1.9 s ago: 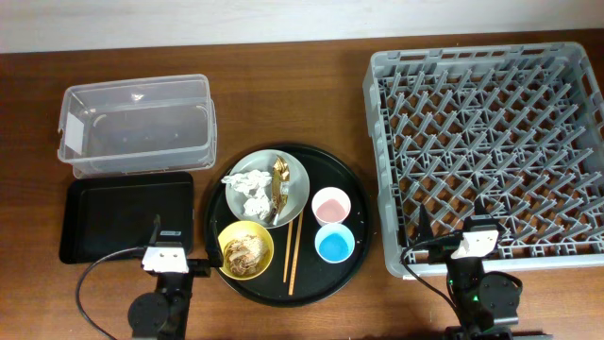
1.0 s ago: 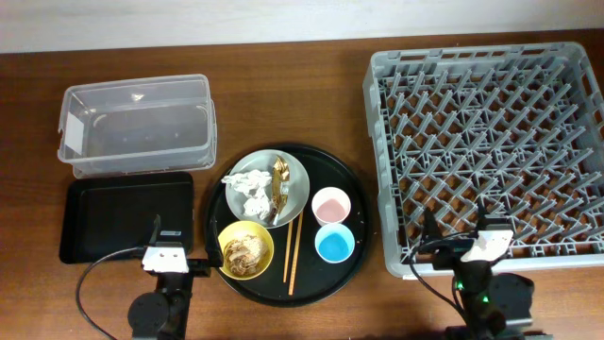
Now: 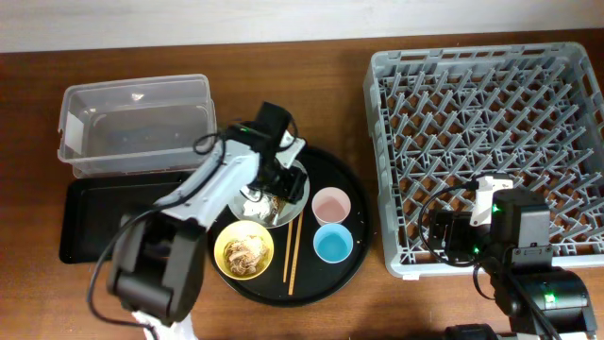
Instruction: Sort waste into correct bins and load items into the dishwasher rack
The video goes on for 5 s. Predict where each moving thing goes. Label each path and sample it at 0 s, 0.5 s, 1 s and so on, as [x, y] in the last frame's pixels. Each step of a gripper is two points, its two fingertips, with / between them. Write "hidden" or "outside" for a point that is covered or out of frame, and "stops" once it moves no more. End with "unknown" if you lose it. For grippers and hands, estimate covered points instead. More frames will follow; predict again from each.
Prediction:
gold wrapper: [279, 189] [191, 124] [163, 114] [167, 125] [167, 125] [167, 125] hidden [167, 125] stops
long crumpled white napkin: [247, 180] [249, 180] [250, 180] hidden hidden [182, 138] stops
small crumpled white napkin: [258, 205] [258, 205] [258, 205] [258, 206] [261, 208] [251, 195] [198, 134] [177, 111] stops
yellow bowl: [244, 250] [244, 250] [244, 250] [244, 250] [244, 250] [244, 250] [244, 250] [244, 250] [244, 250] [238, 248] [171, 198]
food scraps: [245, 255] [245, 255] [245, 255] [245, 255] [245, 255] [245, 255] [245, 255] [245, 255] [245, 255] [239, 253] [165, 210]
robot's left gripper: [275, 184]/[303, 193] [247, 111]/[247, 111] [167, 114]/[191, 110] [254, 184]/[255, 185] [151, 103]/[182, 101] [249, 203]/[274, 210] [168, 101]/[184, 100] [240, 220]/[280, 224] [267, 246]/[280, 248] [268, 257]/[268, 257] [193, 191]/[193, 191]

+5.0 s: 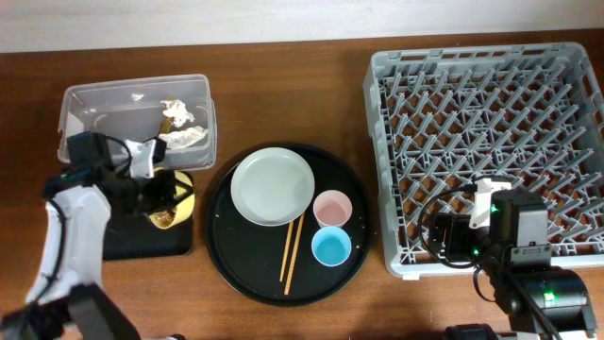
yellow bowl: [171, 198] [196, 188] [222, 178] [247, 167] [258, 174] [268, 181] stops
food scraps: [165, 210] [160, 213] [155, 215] [150, 218] stops
blue cup: [331, 246] [331, 246] [331, 246] [331, 246] [332, 247] [332, 247] [324, 248] [309, 177] [346, 191] [336, 180] [332, 176]
robot's left gripper: [193, 191]/[193, 191] [148, 167]/[148, 167] [144, 167]/[144, 167] [262, 168]/[262, 168] [287, 193]/[299, 200] [303, 237]/[321, 248] [313, 246]/[313, 246] [297, 177]/[297, 177] [337, 192]/[337, 192] [326, 182]/[326, 182] [317, 180]/[325, 178]
robot's right gripper: [431, 219]/[482, 221] [431, 219]/[482, 222] [431, 220]/[482, 223] [431, 221]/[482, 224] [431, 223]/[482, 226] [431, 224]/[482, 227] [431, 224]/[482, 227] [355, 200]/[370, 194] [338, 209]/[341, 190] [336, 198]/[341, 177] [337, 191]/[343, 178]

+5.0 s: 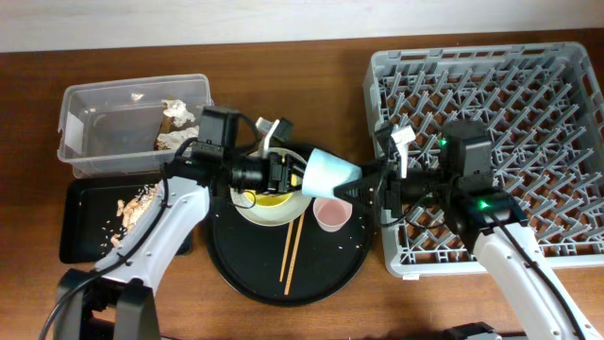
blue cup: [332, 176] [424, 181] [470, 188] [460, 193] [460, 193] [460, 193] [460, 193] [460, 193] [460, 191] stops
pink cup: [332, 210] [332, 210] [332, 210] [329, 211] [299, 180] [292, 163] [310, 170] [311, 168] [362, 166] [430, 155] [436, 159]
robot's left gripper: [317, 180]/[325, 178] [178, 205]/[201, 197] [176, 205]/[199, 197] [300, 179]/[328, 196] [303, 198]/[303, 198] [290, 162]/[290, 162] [308, 171]/[308, 171] [310, 169]/[310, 169] [251, 173]/[268, 170] [182, 192]/[207, 185] [182, 192]/[207, 185]
robot's right gripper: [337, 191]/[343, 178] [432, 192]/[461, 191] [456, 179]/[502, 190] [443, 184]/[492, 196] [445, 183]/[494, 195] [328, 183]/[336, 169] [315, 193]/[318, 177] [310, 185]/[314, 169] [348, 185]/[366, 176] [439, 158]/[465, 161] [422, 163]/[467, 168]

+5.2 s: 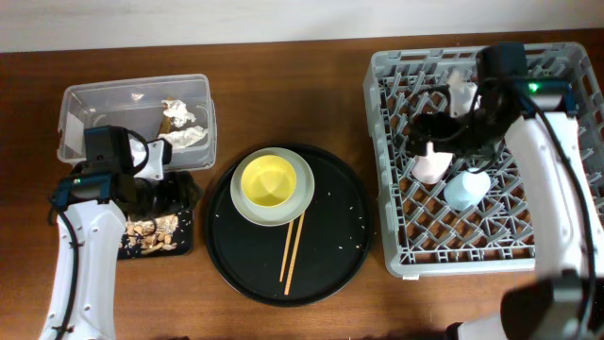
yellow bowl: [268, 181] [268, 181] [309, 129] [505, 76] [489, 76] [478, 61] [477, 61] [477, 61] [470, 62] [445, 64] [409, 64]
robot's left gripper: [175, 201]/[200, 193] [152, 219]/[182, 208] [152, 218]/[182, 208] [152, 215]/[182, 205] [154, 214]/[184, 203] stops
robot's right gripper: [404, 145]/[448, 148] [282, 183]/[305, 178] [332, 134]/[332, 134] [516, 81]/[516, 81] [481, 96]/[491, 96] [480, 101]/[491, 102] [498, 62]/[514, 88] [494, 83]/[494, 84] [488, 71]/[499, 85] [479, 81]/[483, 85] [431, 47]/[456, 56]

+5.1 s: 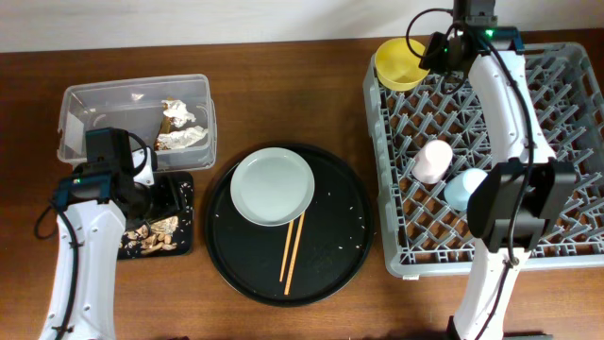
yellow bowl: [402, 64] [399, 64] [392, 64] [440, 79] [489, 94] [484, 104] [466, 112] [448, 120] [448, 122] [446, 127] [444, 129]
robot's right gripper: [427, 58]/[451, 66] [423, 74]/[434, 77] [413, 74]/[414, 74] [565, 61]/[565, 61] [511, 98]/[511, 98] [489, 100]/[490, 100] [475, 112]/[476, 112] [487, 180]/[488, 180] [452, 223]/[452, 223] [454, 239]/[455, 240] [442, 218]/[446, 218]

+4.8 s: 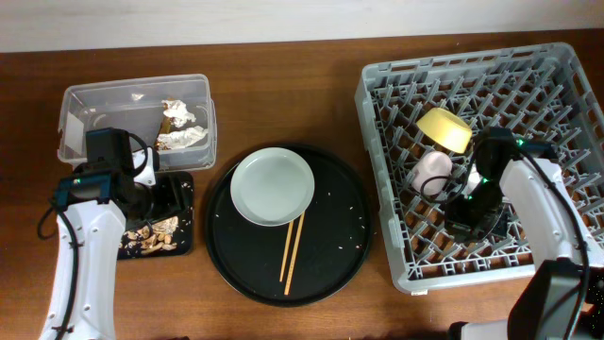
wooden chopstick: [295, 249] [295, 249] [295, 249] [295, 249] [334, 234] [367, 217] [399, 199] [399, 199] [402, 208] stops
wooden chopstick: [289, 237] [289, 237] [289, 237] [289, 237] [296, 239] [296, 239] [296, 239] [311, 239] [402, 215] stops
pale grey plate: [273, 186] [273, 186] [273, 186] [273, 186] [261, 198] [261, 198] [261, 198] [267, 196] [268, 197] [270, 200] [278, 212]
robot's right gripper: [457, 241]/[457, 241] [416, 239]/[420, 239] [380, 190]/[407, 190] [290, 247]/[311, 244] [334, 234]/[334, 234] [400, 199]/[413, 198] [291, 237]/[324, 223] [312, 240]/[313, 240] [401, 197]/[405, 197] [301, 188]/[324, 182] [337, 196]/[337, 196]

